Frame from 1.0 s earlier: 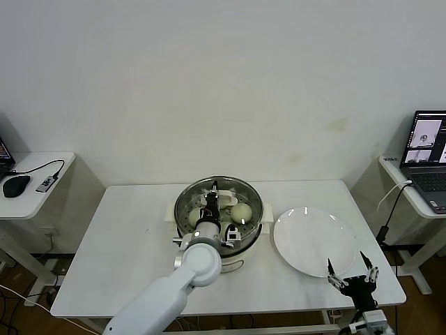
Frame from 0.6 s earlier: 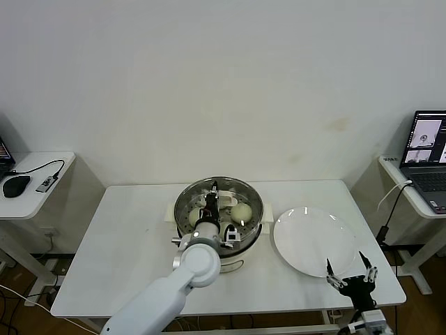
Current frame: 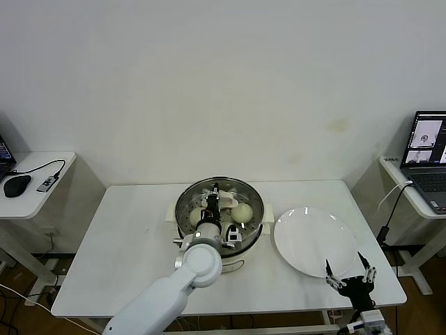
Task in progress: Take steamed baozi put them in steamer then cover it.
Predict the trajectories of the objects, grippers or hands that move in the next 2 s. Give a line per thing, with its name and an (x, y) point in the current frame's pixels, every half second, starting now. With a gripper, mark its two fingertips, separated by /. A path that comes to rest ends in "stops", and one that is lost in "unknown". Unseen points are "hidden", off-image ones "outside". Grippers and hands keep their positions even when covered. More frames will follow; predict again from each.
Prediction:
left gripper: (217, 184)/(217, 198) (210, 184)/(213, 202) (203, 184)/(210, 206) (173, 204)/(191, 221) (135, 242)/(164, 247)
right gripper: (326, 260)/(358, 252) (324, 261)/(355, 253) (321, 262)/(352, 253) (315, 263)/(346, 254) (305, 270)/(335, 260)

